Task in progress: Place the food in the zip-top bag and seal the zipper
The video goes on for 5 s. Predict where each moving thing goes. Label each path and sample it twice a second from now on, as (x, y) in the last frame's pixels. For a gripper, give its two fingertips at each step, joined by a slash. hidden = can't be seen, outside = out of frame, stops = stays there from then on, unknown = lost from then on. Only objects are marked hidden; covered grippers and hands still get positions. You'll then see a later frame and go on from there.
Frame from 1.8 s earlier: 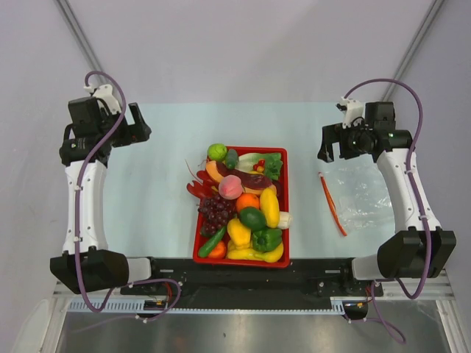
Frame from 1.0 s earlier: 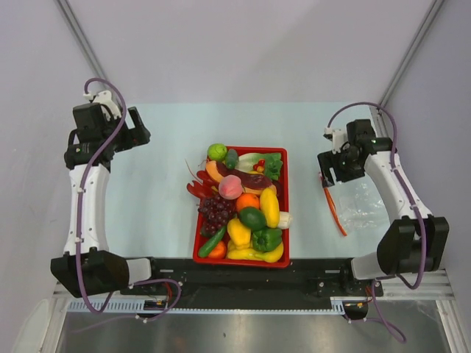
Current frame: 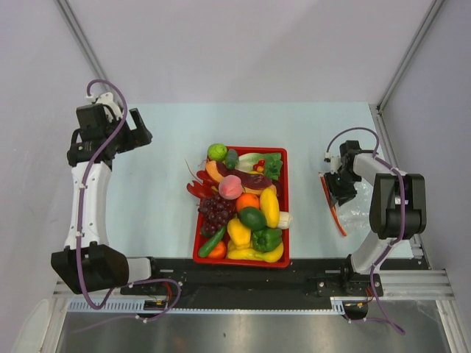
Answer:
clear zip-top bag with orange zipper: (358, 197) (360, 197) (343, 152) (335, 164) (330, 165) (329, 171) (324, 177) (313, 180) (308, 177) stops
left gripper: (136, 141)/(151, 138) (142, 138)/(157, 135) (248, 133)/(266, 119) (297, 162)/(311, 154) (304, 164)/(310, 162) (294, 163)/(297, 162) (289, 170)/(292, 169) (282, 172)/(285, 171) (259, 166)/(270, 163) (234, 174)/(249, 169) (221, 188)/(238, 184)
right gripper: (332, 204)/(340, 205) (335, 201)/(338, 202) (336, 146)/(336, 149) (330, 159)/(331, 162) (331, 168)/(332, 170) (350, 171)/(351, 174) (352, 176)/(353, 179) (341, 182)/(341, 185) (331, 181)/(332, 184) (325, 179)/(326, 182) (324, 180)/(325, 183)

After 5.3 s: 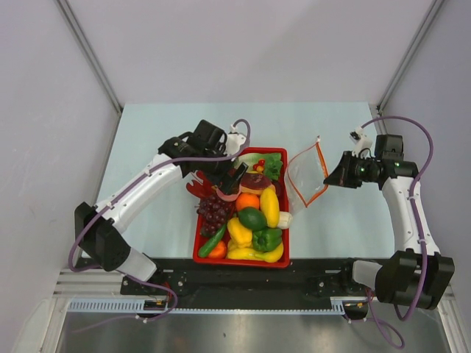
pink peach: (229, 189) (229, 189) (239, 180) (278, 154) (312, 176) (302, 183) (302, 181) (301, 181) (300, 181) (301, 182) (304, 182)
dark green avocado: (252, 218) (252, 218) (252, 218) (252, 218) (252, 218) (252, 218) (252, 218) (254, 217) (265, 204) (310, 169) (315, 174)
left gripper: (220, 190)/(238, 188) (221, 192)/(237, 190) (230, 186)/(244, 179) (267, 166)/(280, 156) (294, 186)/(310, 179) (254, 200)/(271, 193) (237, 224)/(257, 208) (245, 228)/(262, 209) (256, 214)/(270, 197) (301, 179)/(311, 160) (283, 177)/(296, 160)

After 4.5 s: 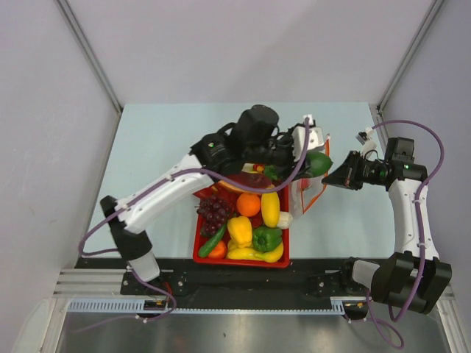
pink peach: (301, 182) (305, 182) (308, 182) (312, 182) stops
dark green avocado: (316, 164) (314, 175) (313, 185) (311, 196) (311, 200) stops
left gripper: (307, 174)/(317, 155) (281, 177)/(293, 161) (254, 180)/(270, 166) (228, 183)/(246, 172) (203, 214)/(219, 203) (207, 223)/(222, 208) (208, 220)/(220, 208) (209, 218)/(217, 211) (205, 227)/(221, 212) (209, 232)/(224, 216) (211, 227)/(222, 214)

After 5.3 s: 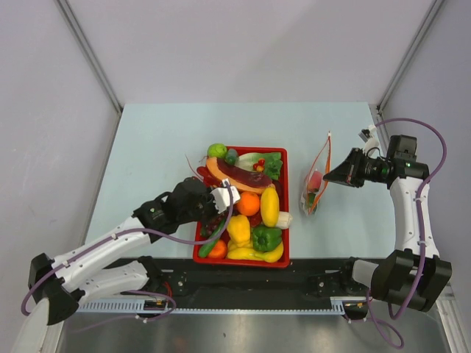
clear zip-top bag with orange zipper: (315, 178) (315, 178) (315, 178) (315, 178) (317, 180) (319, 181) (319, 181) (318, 181) (312, 184) (311, 189) (313, 192)
dark green avocado: (311, 200) (311, 200) (311, 200) (311, 200) (313, 201) (313, 201) (313, 201) (313, 202) (314, 204) (320, 201) (325, 197)
bunch of purple grapes: (217, 214) (221, 207) (252, 177) (313, 171) (332, 176) (321, 170) (319, 185) (319, 187) (307, 190) (307, 197) (311, 202)
left gripper: (211, 221)/(219, 214) (209, 208)/(216, 203) (242, 175)/(248, 170) (305, 167)/(311, 162) (325, 168)/(330, 164) (313, 165)/(317, 160) (321, 185)/(325, 180) (323, 184)/(329, 178) (304, 179)/(321, 158) (251, 175)/(268, 160) (246, 193)/(262, 185)
right gripper: (323, 176)/(324, 179) (323, 176)/(324, 179) (323, 176)/(323, 179) (322, 176)/(323, 179) (331, 178)/(331, 181) (334, 179)/(334, 182) (336, 178)/(336, 181) (335, 176)/(336, 179) (332, 176)/(332, 179) stops

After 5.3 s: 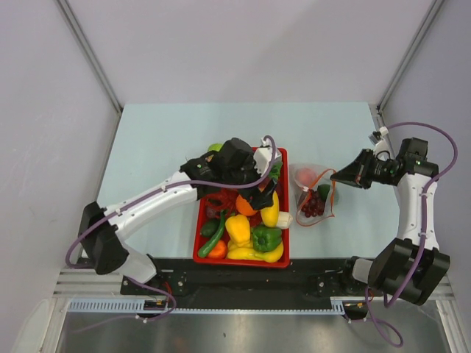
long yellow mango: (269, 207) (269, 207) (273, 204) (288, 207) (312, 225) (318, 211) (317, 193) (319, 187) (321, 187) (323, 188) (329, 198)
left gripper: (257, 207)/(274, 200) (261, 207)/(280, 201) (265, 204)/(283, 201) (280, 211)/(295, 201) (306, 237)/(316, 216) (310, 221)/(325, 206) (308, 210)/(322, 196) (308, 216)/(319, 204) (309, 223)/(320, 216) (315, 216)/(324, 208) (311, 204)/(319, 196)
right gripper: (330, 176)/(330, 179) (329, 176)/(330, 179) (329, 176)/(330, 179) (329, 176)/(329, 179) (328, 176)/(329, 179) (328, 178)/(329, 181) (328, 178)/(329, 181) (329, 176)/(330, 179) (332, 175)/(332, 178) (334, 174)/(335, 176) (338, 171)/(339, 174)

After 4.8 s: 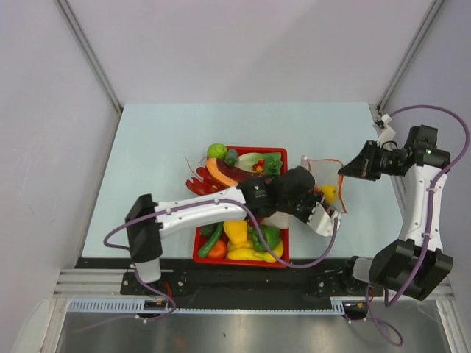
clear zip-top bag with orange zipper: (321, 190) (320, 196) (318, 202) (317, 206) (317, 207) (317, 208) stops
long yellow mango: (326, 194) (329, 202) (329, 207) (329, 211) stops
round orange fruit: hidden hidden hidden (245, 204) (247, 203) (260, 201) (287, 199) (314, 196) (306, 199) (303, 202) (303, 207)
left gripper: (316, 207)/(324, 199) (299, 209)/(309, 196) (282, 215)/(294, 196) (251, 212)/(263, 194) (244, 213)/(259, 199) (252, 212)/(268, 200) (279, 209)/(295, 196) (305, 205)/(322, 192) (247, 225)/(264, 210) (219, 238)/(237, 222) (223, 246)/(240, 227)
right gripper: (338, 171)/(339, 174) (336, 176)/(337, 179) (332, 183)/(334, 186) (329, 188)/(331, 190) (329, 188)/(330, 190) stops

